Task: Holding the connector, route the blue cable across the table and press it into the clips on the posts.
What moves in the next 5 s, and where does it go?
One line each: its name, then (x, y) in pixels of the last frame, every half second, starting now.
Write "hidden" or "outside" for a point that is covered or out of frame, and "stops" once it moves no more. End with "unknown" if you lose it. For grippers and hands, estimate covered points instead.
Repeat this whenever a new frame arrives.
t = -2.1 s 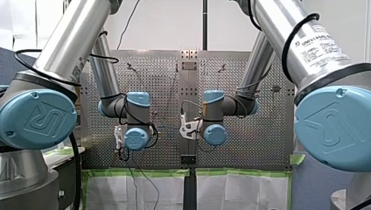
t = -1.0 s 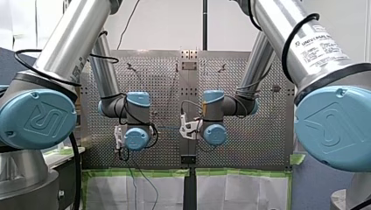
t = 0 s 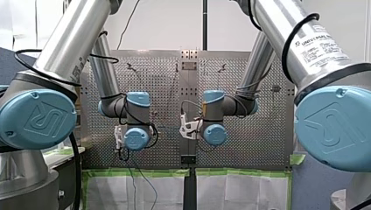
robot's left gripper: (151, 127) (151, 127) (151, 127) (151, 127) (151, 127) (151, 127) (151, 127) (151, 127) (151, 127) (145, 127) (143, 126)
robot's right gripper: (198, 125) (198, 125) (198, 125) (198, 125) (198, 125) (198, 125) (198, 125) (198, 125) (198, 125) (197, 132) (199, 148)

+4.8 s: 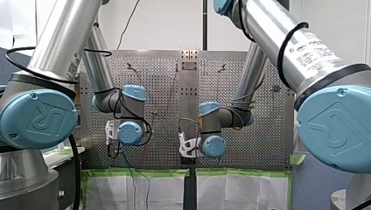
blue cable with connector: (139, 162) (139, 161) (138, 154) (136, 146) (134, 139) (130, 135) (128, 131) (126, 128) (123, 125) stops
robot's left gripper: (143, 126) (144, 127) (140, 114) (137, 102) (133, 87) (127, 77) (125, 68) (122, 61) (118, 63) (118, 66) (116, 63)
robot's right gripper: (199, 145) (197, 144) (188, 124) (181, 99) (176, 71) (172, 62) (169, 59) (167, 56) (165, 57) (165, 62) (165, 61)

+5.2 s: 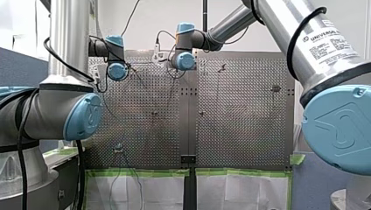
robot's left gripper: (117, 66) (118, 73) (116, 72) (111, 75) (111, 77) (115, 77) (116, 74) (121, 66) (131, 63) (136, 62) (138, 62)
robot's right gripper: (165, 61) (165, 57) (168, 53) (164, 61) (163, 68) (163, 68) (164, 69) stops

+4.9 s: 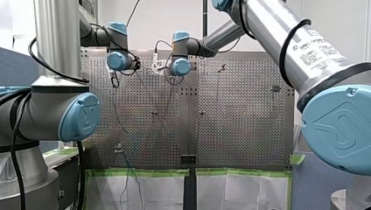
blue cable with connector: (126, 124) (128, 125) (129, 126) (129, 128) (130, 130) (134, 136) (137, 140) (139, 143) (142, 145) (145, 147) (147, 149)
robot's left gripper: (138, 62) (139, 64) (139, 64) (136, 68) (137, 77) (140, 88) (140, 95) (139, 104) (139, 113) (141, 112) (141, 118)
robot's right gripper: (166, 70) (166, 70) (166, 70) (166, 71) (166, 77) (168, 85) (169, 93) (168, 102) (169, 106) (169, 109) (169, 111)

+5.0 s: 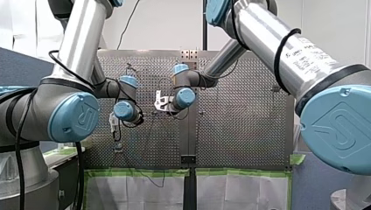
blue cable with connector: (147, 149) (148, 148) (149, 147) (150, 146) (152, 144) (152, 145) (153, 145) (154, 147) (155, 149) stops
robot's left gripper: (141, 118) (143, 117) (144, 117) (144, 111) (142, 109) (141, 113) (142, 116) (144, 111) (152, 111) (160, 112) (165, 108)
robot's right gripper: (169, 111) (172, 112) (176, 112) (179, 111) (184, 109) (184, 109) (185, 110) (185, 112) (186, 112) (185, 110) (186, 108)

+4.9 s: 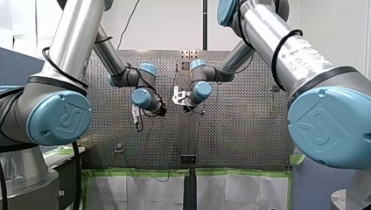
blue cable with connector: (157, 148) (158, 149) (158, 149) (158, 149) (158, 149) (158, 149) (158, 149) (156, 142) (154, 133) (151, 125) (149, 119)
robot's left gripper: (164, 109) (168, 109) (172, 112) (173, 111) (171, 114) (170, 115) (171, 112) (167, 108) (166, 101) (166, 90) (164, 77)
robot's right gripper: (186, 108) (185, 108) (187, 108) (188, 108) (188, 108) (188, 108) (188, 108) (189, 101) (189, 93) (190, 80) (193, 69)

